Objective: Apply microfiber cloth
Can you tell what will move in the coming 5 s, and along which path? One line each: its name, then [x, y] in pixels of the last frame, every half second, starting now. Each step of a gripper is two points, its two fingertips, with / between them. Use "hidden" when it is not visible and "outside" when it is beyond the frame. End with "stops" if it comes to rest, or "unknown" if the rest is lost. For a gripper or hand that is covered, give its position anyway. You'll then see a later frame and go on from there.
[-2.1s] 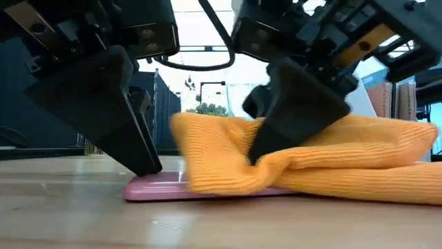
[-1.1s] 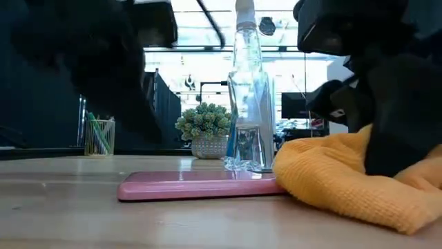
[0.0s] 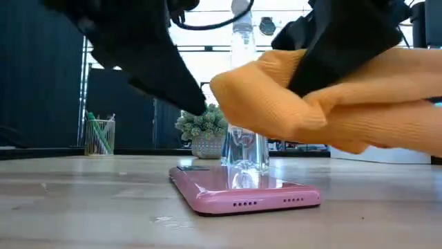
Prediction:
pink smartphone: [233, 187] [234, 187] [238, 187] [238, 187] [238, 187] [242, 189] [249, 188] [264, 187] [268, 186] [269, 186] [286, 186]
orange microfiber cloth: [342, 101] [311, 110] [286, 151] [304, 129] [295, 152] [317, 169] [292, 158] [377, 152] [434, 105] [432, 165] [432, 165]
left gripper: [200, 114]/[204, 110] [224, 156]/[229, 151] [224, 168]/[229, 165] [224, 170]/[229, 167] [226, 170]/[230, 167] [226, 170]/[231, 167] [230, 170]/[235, 167] [237, 166]/[242, 162] [215, 103]/[220, 98] [203, 115]/[208, 110] [185, 190]/[198, 182]
right gripper: [294, 95]/[291, 86] [263, 93]/[262, 84] [223, 149]/[229, 139] [246, 118]/[247, 108] [234, 148]/[239, 138] [291, 161]/[285, 149] [244, 148]/[247, 138] [404, 131]/[390, 121] outside [356, 76]/[409, 86] [313, 145]/[313, 173]

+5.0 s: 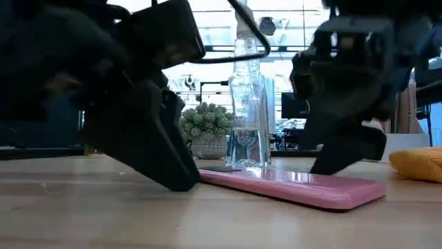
pink smartphone: [285, 186] [307, 186] [312, 145] [308, 119] [274, 143] [258, 151] [258, 174] [258, 174] [273, 178] [277, 182] [276, 183]
left gripper: [182, 190]/[195, 182] [222, 192]/[231, 185] [203, 155]/[210, 149] [179, 120]/[184, 116] [146, 97]/[152, 93] [148, 95]/[154, 92] [159, 98]/[165, 94] [188, 138]/[194, 133] [193, 175]/[200, 169] [181, 182]/[191, 177] [213, 154]/[219, 149]
right gripper: [316, 145]/[314, 174] [278, 147]/[295, 168] [296, 129]/[308, 132] [307, 123]/[313, 110] [285, 155]/[288, 142] [279, 158]/[278, 147] [312, 131]/[291, 136] [314, 162]/[307, 158] [312, 172]/[303, 166] [365, 111]/[339, 116] [441, 137]/[428, 136]

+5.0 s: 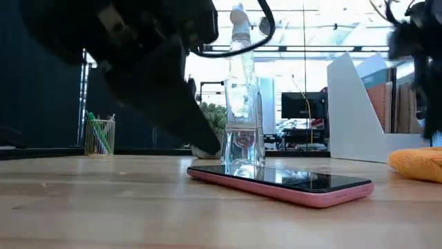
pink smartphone: [276, 183] [274, 184] [274, 184] [280, 184] [285, 184] [287, 185] stops
orange microfiber cloth: [432, 165] [428, 165] [397, 104] [343, 137] [331, 140] [376, 131] [411, 168] [362, 164] [338, 136] [349, 156] [368, 177]
left gripper: [213, 154]/[219, 149] [173, 188]/[186, 182] [184, 147]/[191, 142] [225, 161]/[232, 157] [249, 169]/[256, 165] [250, 170]/[257, 165] [251, 170]/[258, 165] [251, 170]/[258, 165] [253, 170]/[260, 165] [254, 170]/[261, 165] [249, 158]/[256, 154]
right gripper: [441, 137]/[428, 136] outside [439, 84]/[425, 75] [321, 135]/[318, 124] [277, 139]/[277, 128] [351, 119]/[344, 108] [439, 167]/[425, 156] [341, 166]/[337, 154] [291, 128]/[289, 116] [336, 145]/[328, 130] [385, 170]/[374, 154]

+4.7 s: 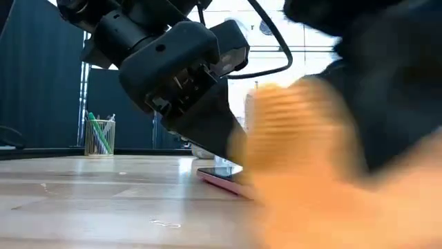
pink smartphone: [289, 187] [285, 187] [280, 186] [276, 185] [285, 186] [293, 186] [272, 179] [260, 176] [264, 177] [270, 177] [268, 177]
orange microfiber cloth: [359, 181] [374, 174] [389, 167] [404, 160] [396, 172] [399, 161] [360, 153] [343, 139] [385, 139] [373, 146] [355, 130]
left gripper: [254, 170]/[261, 165] [246, 150]/[252, 146] [238, 130]/[243, 126] [229, 111]/[234, 107] [214, 169]/[220, 165] [192, 177]/[202, 172] [190, 187]/[199, 182] [194, 174]/[202, 169] [204, 162]/[211, 157] [229, 154]/[236, 148] [261, 147]/[267, 143]
right gripper: [372, 172]/[360, 156] [395, 169]/[383, 153] [418, 166]/[406, 151] [441, 163]/[430, 148] [412, 184]/[402, 169] [421, 163]/[405, 153] [329, 149]/[316, 140] [305, 137]/[301, 128] [351, 141]/[348, 131] [326, 146]/[324, 136] [293, 119]/[292, 109]

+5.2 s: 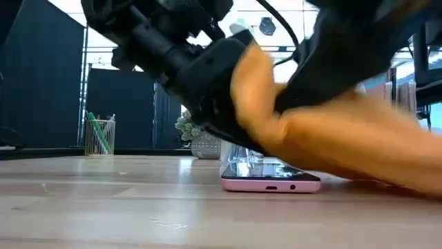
pink smartphone: [268, 177] [275, 177] [282, 178] [288, 178] [292, 179] [297, 179] [297, 179] [297, 179] [297, 179] [291, 178] [291, 178]
orange microfiber cloth: [345, 128] [344, 139] [343, 151] [342, 151] [350, 148] [369, 163] [374, 158] [376, 163] [369, 174] [428, 138] [424, 145]
left gripper: [278, 156]/[284, 152] [280, 161]/[286, 156] [282, 165]/[289, 160] [283, 167]/[290, 163] [283, 167]/[290, 163] [283, 167]/[290, 163] [283, 167]/[290, 163] [283, 167]/[290, 163] [283, 167]/[290, 163] [267, 106]/[274, 101] [256, 129]/[262, 125]
right gripper: [278, 113]/[278, 102] [281, 131]/[282, 120] [284, 149]/[286, 138] [285, 150]/[286, 138] [308, 143]/[304, 131] [369, 166]/[359, 152] [356, 155]/[350, 142] [374, 160]/[366, 147] [405, 173]/[392, 158] outside [358, 104]/[356, 83]

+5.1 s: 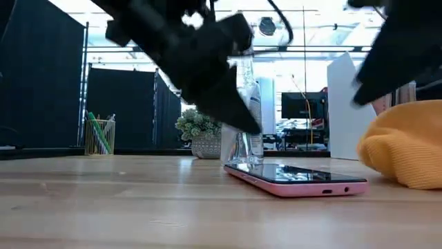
pink smartphone: [291, 178] [291, 178] [282, 181] [285, 183] [275, 182] [272, 183] [277, 187] stops
orange microfiber cloth: [423, 147] [423, 151] [423, 151] [423, 151] [423, 151] [421, 151] [415, 151] [411, 151] stops
left gripper: [254, 134]/[260, 130] [250, 158]/[256, 154] [232, 167]/[239, 163] [213, 165]/[220, 161] [217, 142]/[224, 138] [226, 160]/[231, 156] [210, 174]/[218, 169] [190, 164]/[197, 160] [163, 117]/[165, 114] [136, 70]/[133, 68] [127, 63]/[102, 78]
right gripper: [358, 104]/[356, 83] [323, 160]/[318, 153] [317, 178]/[308, 170] [329, 161]/[321, 155] [331, 101]/[326, 93] [353, 151]/[345, 143] [320, 167]/[312, 160] [308, 156]/[307, 153] [328, 104]/[341, 113] [348, 53]/[376, 72] [347, 55]/[371, 87]

